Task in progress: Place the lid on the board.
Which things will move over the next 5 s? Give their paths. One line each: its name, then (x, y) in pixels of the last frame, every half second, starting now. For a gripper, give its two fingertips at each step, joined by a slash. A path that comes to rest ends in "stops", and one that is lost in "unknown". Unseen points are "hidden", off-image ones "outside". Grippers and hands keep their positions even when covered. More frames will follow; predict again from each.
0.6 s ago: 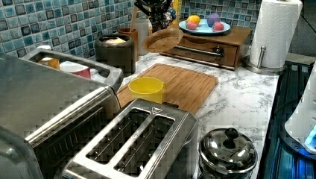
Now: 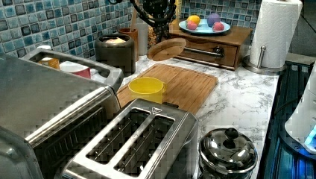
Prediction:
round wooden lid with knob: (166, 48) (175, 52) (183, 55) (188, 58) (180, 58) (181, 63) (183, 68) stops
black robot gripper: (159, 42)/(167, 39) (168, 47)/(177, 45) (177, 52)/(186, 50) (183, 56)/(192, 55) (176, 54)/(185, 54) (176, 60)/(187, 61) (174, 64)/(191, 64) (171, 62)/(192, 62) (168, 57)/(191, 57) (165, 52)/(190, 52) (162, 49)/(187, 50)

